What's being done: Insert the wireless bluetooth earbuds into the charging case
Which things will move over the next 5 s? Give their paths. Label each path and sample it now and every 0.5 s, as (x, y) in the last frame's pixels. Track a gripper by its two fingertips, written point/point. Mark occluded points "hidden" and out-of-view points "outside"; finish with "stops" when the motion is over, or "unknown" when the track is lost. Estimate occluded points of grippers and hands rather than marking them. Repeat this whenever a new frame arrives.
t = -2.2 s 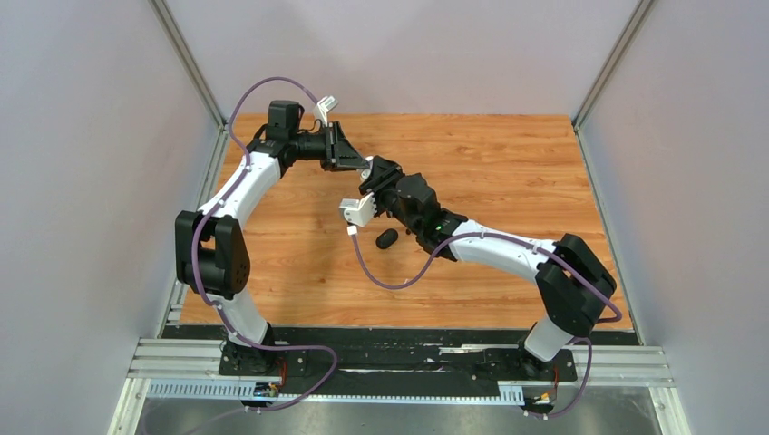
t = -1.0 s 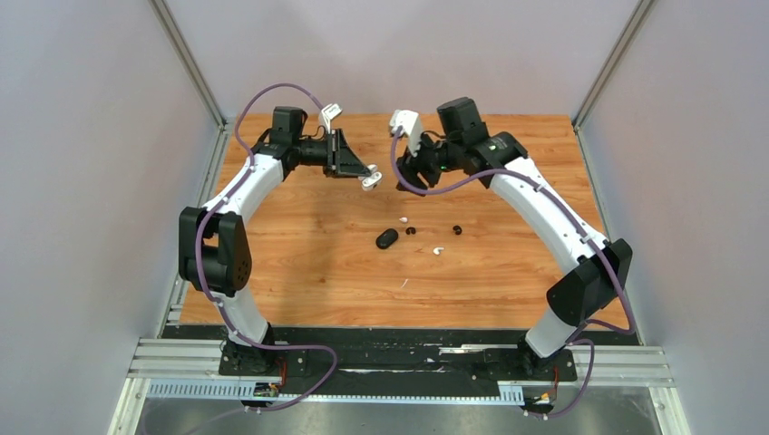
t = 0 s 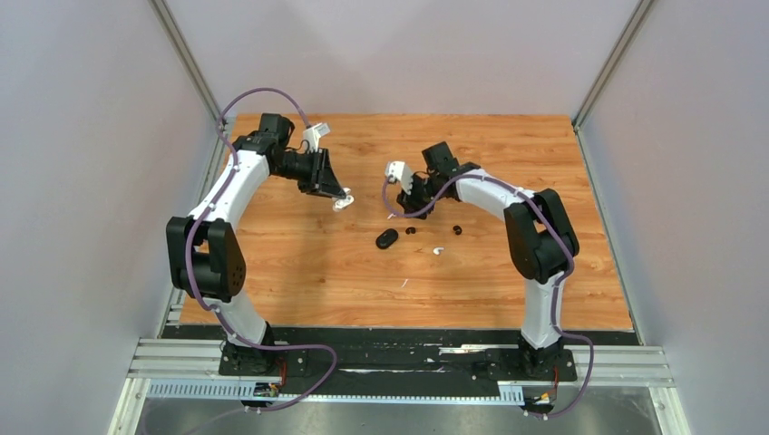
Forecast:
white earbud: (392, 215) (392, 215) (392, 215) (392, 215) (392, 215) (389, 214) (381, 212) (376, 211) hidden hidden hidden
robot's right gripper: (406, 216)/(408, 205) (398, 213)/(398, 204) (396, 215)/(395, 207) (395, 217)/(393, 208) (395, 217)/(394, 210) (398, 215)/(398, 213) (393, 208)/(394, 203) (382, 214)/(381, 206) (376, 215)/(375, 204) (376, 216)/(376, 209) (374, 215)/(374, 212)

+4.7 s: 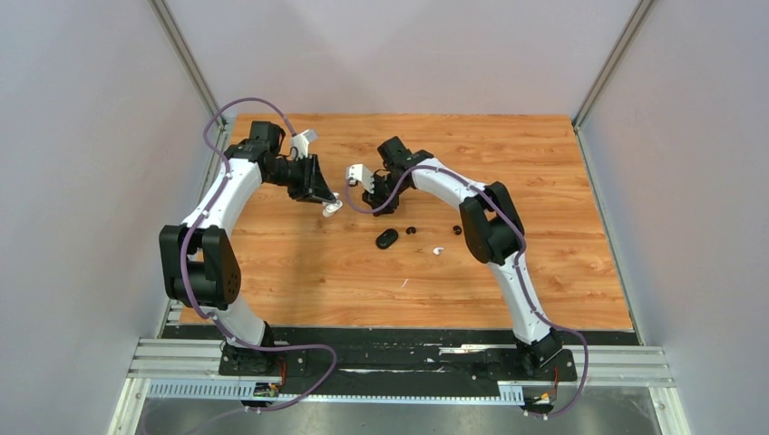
white charging case: (332, 205) (336, 207) (352, 210) (366, 213) stops
white earbud: hidden hidden (376, 186) (367, 198) (366, 204) stops
robot's left gripper: (330, 200)/(334, 199) (331, 202)/(336, 201) (350, 196)/(352, 196) (364, 210)/(364, 210) stops
robot's right gripper: (375, 216)/(375, 209) (373, 218)/(374, 215) (380, 176)/(378, 173) (370, 200)/(367, 196) (365, 212)/(362, 208) (367, 212)/(364, 207) (369, 212)/(366, 207) stops

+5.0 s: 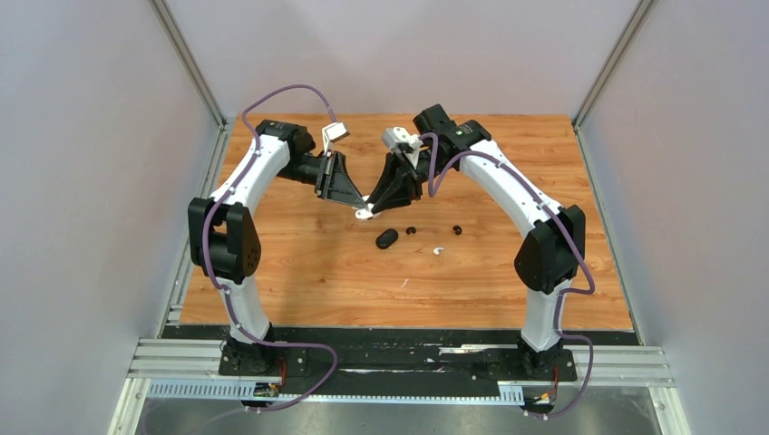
robot's right gripper: (373, 209)/(370, 205) (372, 210)/(369, 205) (371, 209)/(368, 205) (371, 209)/(368, 204) (372, 211)/(368, 202) (373, 209)/(368, 201) (372, 199)/(370, 196) (375, 187)/(373, 181) (367, 219)/(368, 206) (367, 210)/(372, 197) (364, 206)/(368, 198)

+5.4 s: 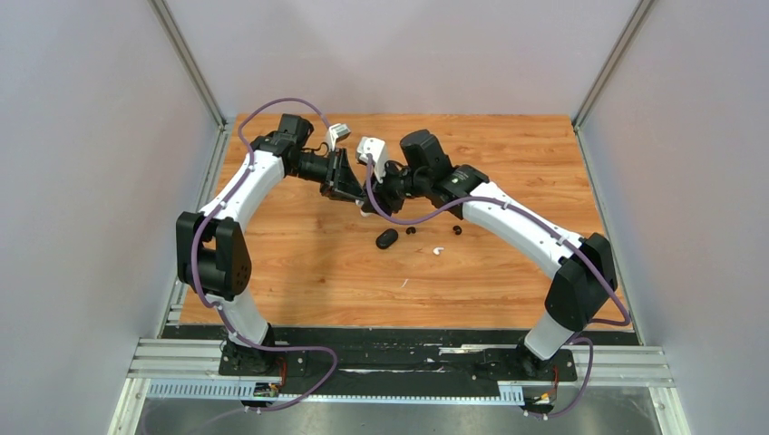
robot's right gripper: (362, 209)/(367, 198) (366, 201)/(367, 199) (373, 198)/(373, 196) (372, 198)/(372, 197) (370, 200)/(370, 198) (368, 203)/(369, 200) (366, 199)/(368, 195) (368, 194)/(370, 190) (367, 189)/(369, 182) stops

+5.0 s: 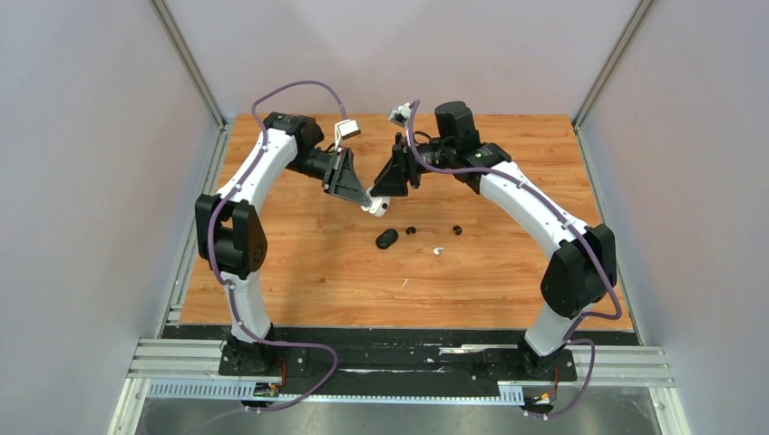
white charging case: (377, 204) (370, 203) (367, 199) (367, 195) (368, 196) (369, 197) (370, 197) (368, 198) (364, 195) (359, 191) (368, 210)
robot's left gripper: (371, 203)/(371, 203) (367, 209)/(368, 209) (361, 198)/(363, 200) (361, 195)/(363, 198) (365, 195)/(366, 197) (365, 194)/(366, 197) (361, 188)/(363, 190) (364, 187)/(365, 187) (364, 188)/(364, 188) (354, 183)/(354, 183) (347, 170)/(347, 170)
robot's right gripper: (371, 192)/(375, 183) (398, 175)/(403, 166) (410, 191)/(415, 182) (375, 184)/(374, 176) (368, 186)/(366, 180) (366, 185)/(365, 182) (366, 185)/(366, 182) (366, 183)/(366, 181) (365, 182)/(365, 180) (407, 157)/(410, 150) (420, 201)/(424, 195)

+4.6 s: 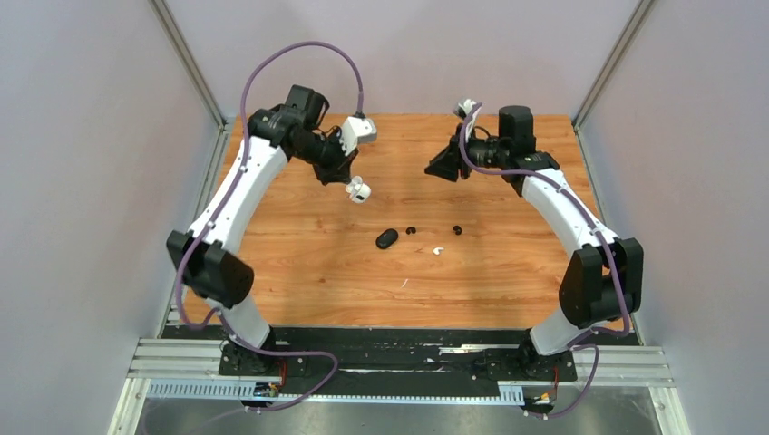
white charging case: (358, 190) (372, 218) (373, 221) (373, 222) (373, 221) (367, 224) (361, 228) (362, 231) (366, 230) (379, 208) (382, 205)
robot's left gripper: (351, 181)/(351, 181) (347, 173)/(347, 173) (340, 200)/(352, 208) (316, 207)/(331, 203) (320, 205)/(335, 201) (319, 203)/(334, 200) (319, 204)/(334, 201) (318, 204)/(332, 202) (319, 205)/(332, 207) (354, 200)/(354, 230) (380, 194)/(378, 219)
robot's right gripper: (423, 170)/(427, 164) (415, 197)/(418, 191) (397, 196)/(399, 186) (373, 222)/(377, 210) (386, 216)/(386, 200) (371, 235)/(368, 219) (368, 240)/(362, 219) (364, 239)/(359, 224) (369, 241)/(366, 228) (391, 198)/(389, 191) (385, 212)/(381, 204)

